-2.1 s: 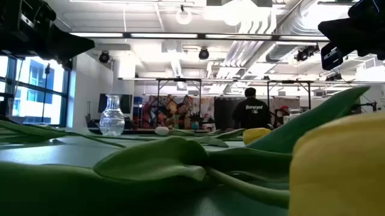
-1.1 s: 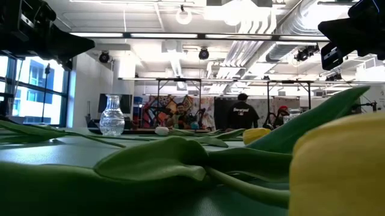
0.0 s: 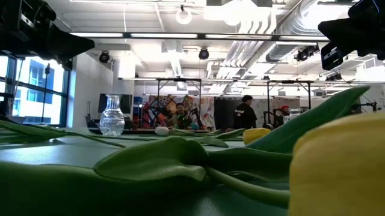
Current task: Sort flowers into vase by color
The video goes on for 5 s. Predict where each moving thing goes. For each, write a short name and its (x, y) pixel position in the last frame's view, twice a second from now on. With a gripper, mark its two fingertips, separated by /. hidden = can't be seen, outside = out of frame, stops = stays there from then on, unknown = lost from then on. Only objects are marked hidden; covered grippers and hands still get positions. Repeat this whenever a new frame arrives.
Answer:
robot's left gripper: (94, 44)/(94, 44) (94, 44)/(94, 44) (94, 44)/(94, 44) (94, 44)/(94, 44) (89, 43)/(89, 42) (100, 69)/(99, 66) (109, 67)/(109, 65) (111, 75)/(111, 73) (111, 77)/(112, 76) stops
robot's right gripper: (319, 29)/(319, 29) (318, 30)/(318, 30) (311, 24)/(311, 24) (303, 41)/(303, 41) (298, 42)/(298, 42) (268, 44)/(269, 47) (241, 89)/(245, 91) (228, 122)/(233, 122) (223, 134)/(226, 133) (226, 136)/(230, 135) (231, 139)/(235, 138)

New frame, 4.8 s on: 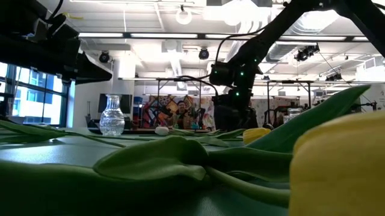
white tulip: (185, 133) (185, 133) (184, 132) (176, 110) (152, 54) (141, 21) (149, 22) (154, 23) (150, 22) (146, 24) (140, 30)
robot's left gripper: (110, 77)/(112, 76) (109, 81)/(110, 80) (106, 81)/(108, 80) (107, 81)/(109, 79) (111, 69)/(114, 63) (115, 43)/(117, 35) (137, 35)/(139, 28) (157, 25)/(159, 17) (156, 19)/(156, 14) (157, 26)/(157, 25) (153, 39)/(153, 39)
robot's right gripper: (230, 139)/(234, 138) (231, 143)/(233, 143) (226, 142)/(226, 142) (209, 107)/(209, 107) (174, 59)/(174, 59) (167, 55)/(167, 55) (169, 53)/(169, 53) (168, 51)/(168, 51) (167, 51)/(167, 51) (171, 65)/(171, 65) (187, 95)/(194, 100)

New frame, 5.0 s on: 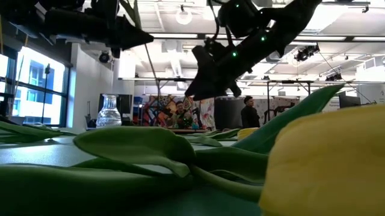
white tulip: (140, 30) (132, 34) (122, 35) (112, 37) (114, 60) (119, 68) (123, 73) stops
robot's left gripper: (153, 39)/(153, 39) (139, 55)/(139, 55) (129, 43)/(129, 43) (118, 47)/(118, 47) (119, 65)/(119, 64) (115, 70)/(121, 69) (107, 52)/(114, 50) (102, 38)/(108, 35) (104, 57)/(109, 52) (113, 73)/(116, 67) (114, 70)/(118, 64)
robot's right gripper: (187, 95)/(194, 100) (187, 96)/(195, 101) (190, 97)/(199, 101) (192, 99)/(200, 102) (192, 100)/(201, 103) (193, 102)/(202, 105) (194, 104)/(203, 107) (227, 105)/(235, 107) (276, 115)/(282, 114) (322, 115)/(325, 112) (360, 130)/(362, 129)

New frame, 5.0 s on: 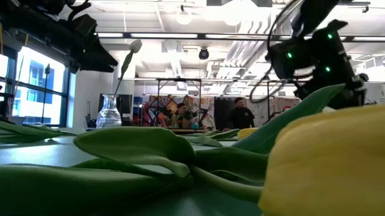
blue tulip: hidden hidden hidden hidden hidden hidden hidden (349, 99) (325, 84) (295, 65) (264, 53)
robot's left gripper: (114, 70)/(118, 64) (116, 65)/(120, 59) (116, 65)/(120, 60) (115, 66)/(119, 61) (113, 70)/(117, 65) (113, 70)/(117, 66) (111, 73)/(115, 69) (113, 70)/(117, 66) (124, 54)/(124, 49) (150, 30)/(147, 27) (187, 46)/(184, 49)
robot's right gripper: (360, 130)/(362, 129) (330, 142)/(332, 140) (327, 141)/(334, 137) (322, 130)/(328, 128) (321, 135)/(328, 133) (317, 142)/(325, 141) (333, 151)/(335, 151) (331, 112)/(331, 112) (308, 79)/(308, 79) (276, 75)/(276, 75) (236, 63)/(236, 63)

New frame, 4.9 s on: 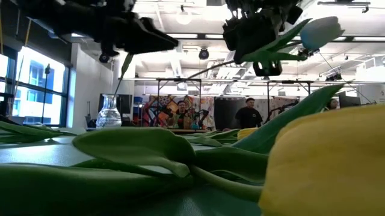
blue tulip: (265, 53) (259, 55) (255, 56) (246, 55) (216, 50) (169, 31) (124, 14) (114, 18) (126, 12) (140, 14) (158, 19)
robot's left gripper: (181, 44)/(178, 47) (214, 57)/(213, 64) (220, 63)/(220, 69) (217, 72)/(217, 72) (204, 55)/(204, 55) (164, 14)/(164, 14) (124, 18)/(124, 18) (116, 25)/(116, 25) (131, 9)/(131, 9) (146, 17)/(146, 17) (159, 27)/(159, 27)
robot's right gripper: (237, 62)/(237, 62) (231, 61)/(231, 61) (230, 62)/(230, 62) (228, 69)/(228, 69) (231, 30)/(233, 36) (261, 8)/(264, 13) (254, 47)/(257, 50) (252, 56)/(256, 58) (225, 13)/(226, 19) (193, 9)/(195, 18) (161, 2)/(164, 13)

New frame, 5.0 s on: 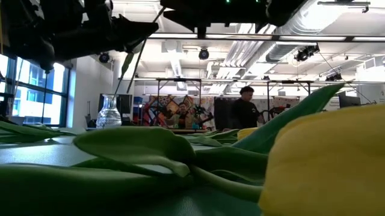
blue tulip: (158, 19) (160, 23) (163, 26) (166, 29) (168, 30) (146, 19) (118, 23) (110, 43) (114, 47) (113, 64) (111, 72)
robot's left gripper: (159, 27)/(159, 27) (160, 33)/(160, 33) (166, 51)/(166, 48) (172, 45)/(171, 41) (175, 45)/(175, 45) (153, 23)/(153, 23) (115, 26)/(115, 26) (116, 43)/(116, 43) (119, 46)/(119, 46) (120, 69)/(121, 69) (112, 75)/(121, 72)
robot's right gripper: (162, 3)/(164, 13) (163, 10)/(163, 12) (164, 27)/(165, 27) (167, 32)/(167, 32) (169, 35)/(170, 37) (203, 61)/(213, 64) (204, 77)/(213, 80) (200, 73)/(209, 76) (200, 73)/(209, 76) (199, 73)/(209, 76) (204, 79)/(215, 84)

